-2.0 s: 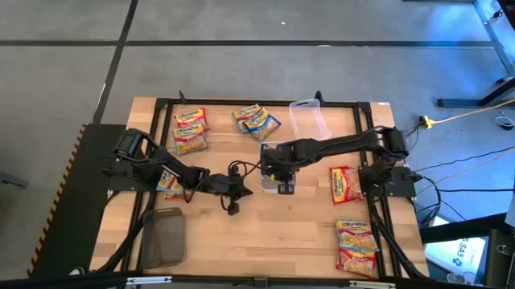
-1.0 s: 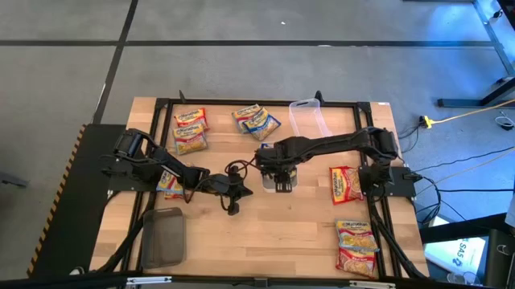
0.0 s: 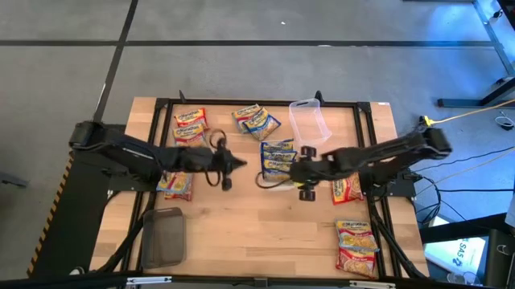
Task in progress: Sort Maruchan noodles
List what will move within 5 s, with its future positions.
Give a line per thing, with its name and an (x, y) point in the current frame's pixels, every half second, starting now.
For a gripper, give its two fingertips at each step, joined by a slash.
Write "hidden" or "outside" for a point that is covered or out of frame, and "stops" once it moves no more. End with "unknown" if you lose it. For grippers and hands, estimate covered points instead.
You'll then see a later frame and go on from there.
dark blue noodle packet: (262, 124) (262, 124) (262, 124) (265, 126) (266, 126) (263, 123) (259, 120) (256, 134) (259, 184) (263, 230) (262, 227)
robot's left gripper: (247, 162)/(247, 162) (240, 109)/(246, 117) (250, 114)/(255, 119) (255, 121)/(260, 125) (260, 129)/(263, 133) (263, 130)/(263, 130) (259, 116)/(259, 116) (250, 133)/(250, 133) (253, 183)/(253, 183) (257, 228)/(257, 228) (258, 228)/(258, 228)
robot's right gripper: (294, 181)/(294, 170) (298, 181)/(298, 170) (297, 181)/(299, 171) (295, 180)/(297, 170) (295, 180)/(297, 170) (295, 180)/(297, 170) (295, 179)/(297, 169) (294, 179)/(296, 169) (292, 199)/(293, 185) (284, 230)/(283, 213) (265, 231)/(266, 214)

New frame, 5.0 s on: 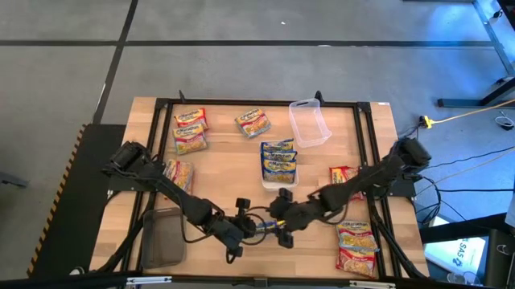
dark blue noodle packet: (262, 227) (262, 227) (262, 227) (262, 224) (265, 210) (276, 186) (275, 179) (275, 177) (278, 177) stops
robot's left gripper: (258, 228)/(258, 228) (258, 229)/(258, 229) (259, 229)/(259, 229) (255, 226)/(254, 231) (247, 229)/(246, 234) (245, 232)/(244, 237) (244, 232)/(244, 238) (246, 228)/(245, 233) stops
robot's right gripper: (265, 231)/(266, 214) (262, 237)/(263, 221) (262, 235)/(263, 224) (264, 231)/(264, 225) (279, 216)/(279, 210) (287, 189)/(287, 183) (277, 180)/(278, 175) (281, 182)/(282, 177) (280, 184)/(281, 179) (287, 184)/(289, 173) (273, 180)/(274, 173)

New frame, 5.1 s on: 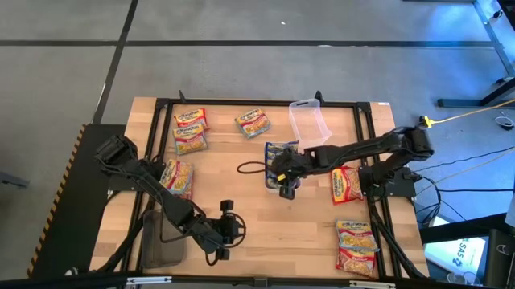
light blue noodle packet: (176, 177) (176, 177) (175, 177) (175, 177) (175, 177) (175, 177) (175, 178) (175, 178) (175, 178) (195, 184) (220, 191)
red noodle packet: (179, 184) (179, 184) (179, 184) (179, 184) (179, 184) (179, 184) (179, 185) (179, 185) (179, 185) (196, 188) (219, 198)
robot's left gripper: (246, 228)/(246, 234) (245, 213)/(245, 218) (225, 178)/(226, 183) (185, 169)/(188, 172) (167, 152)/(171, 156) (171, 161)/(174, 165) (184, 166)/(187, 170) (171, 166)/(175, 170) (175, 167)/(178, 171) (185, 176)/(188, 180) (217, 188)/(219, 192)
robot's right gripper: (274, 180)/(275, 175) (276, 172)/(276, 168) (282, 205)/(282, 201) (280, 208)/(280, 204) stops

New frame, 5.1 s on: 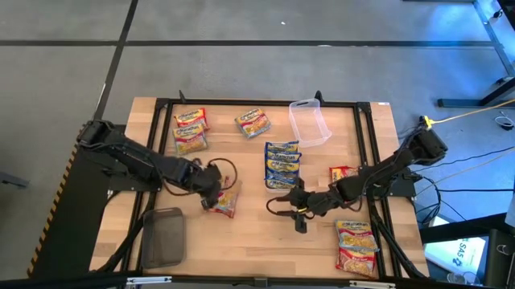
light blue noodle packet: (224, 193) (227, 192) (253, 195) (253, 196) (253, 196) (254, 202) (249, 226) stops
red noodle packet: (223, 200) (224, 200) (226, 200) (206, 185) (200, 184) stops
robot's left gripper: (211, 183)/(213, 187) (210, 185)/(212, 189) (233, 199)/(234, 204) (209, 187)/(211, 191) (238, 190)/(241, 194) (244, 205)/(246, 210) (236, 226)/(236, 231) (236, 212)/(238, 216) (245, 210)/(246, 214) (234, 232)/(235, 236) (233, 213)/(235, 217)
robot's right gripper: (277, 213)/(277, 203) (271, 223)/(270, 214) (272, 223)/(271, 214) (275, 231)/(275, 221) (270, 223)/(271, 213) (264, 223)/(265, 214) (266, 227)/(267, 217) (265, 245)/(265, 235) (268, 249)/(267, 239) (268, 225)/(269, 215) (271, 245)/(270, 235)

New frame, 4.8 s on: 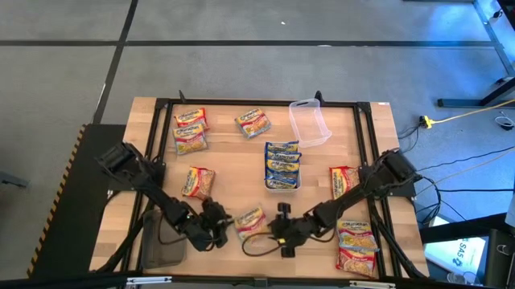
light blue noodle packet: (251, 224) (253, 226) (252, 226) (252, 226) (252, 226) (252, 228) (255, 229) (261, 228) (268, 228) (264, 224) (260, 220)
robot's left gripper: (232, 218)/(234, 222) (238, 218)/(239, 223) (229, 233)/(230, 238) (235, 230)/(236, 234) (241, 226)/(241, 231) (242, 228)/(242, 233) (237, 232)/(237, 237) (246, 229)/(246, 235) (256, 218)/(256, 231) (257, 221)/(256, 238) (260, 217)/(259, 233)
robot's right gripper: (269, 238)/(269, 228) (267, 232)/(267, 222) (265, 231)/(270, 217) (266, 223)/(272, 215) (258, 229)/(263, 220) (250, 240)/(252, 227) (254, 236)/(254, 231) (270, 232)/(270, 226) (278, 230)/(278, 224) (264, 229)/(264, 223) (259, 226)/(259, 220)

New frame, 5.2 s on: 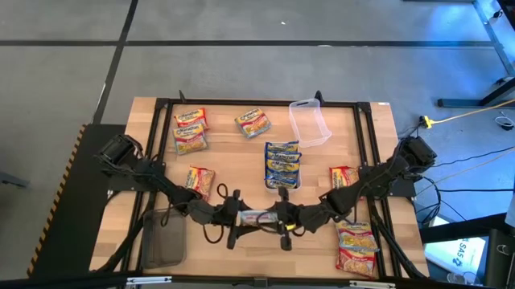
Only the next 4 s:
light blue noodle packet: (259, 218) (261, 219) (260, 216) (258, 214) (265, 202) (281, 173) (303, 117) (311, 108) (319, 108)
robot's left gripper: (261, 216)/(260, 229) (260, 219)/(260, 227) (257, 214)/(257, 223) (256, 214)/(257, 222) (257, 211)/(257, 222) (240, 206)/(242, 217) (245, 196)/(246, 206) stops
robot's right gripper: (258, 223)/(258, 217) (260, 226)/(260, 215) (270, 222)/(271, 202) (259, 220)/(260, 203) (258, 215)/(257, 210) (287, 172)/(287, 167) (304, 116)/(305, 112) (308, 107)/(309, 103) (315, 106)/(317, 102)

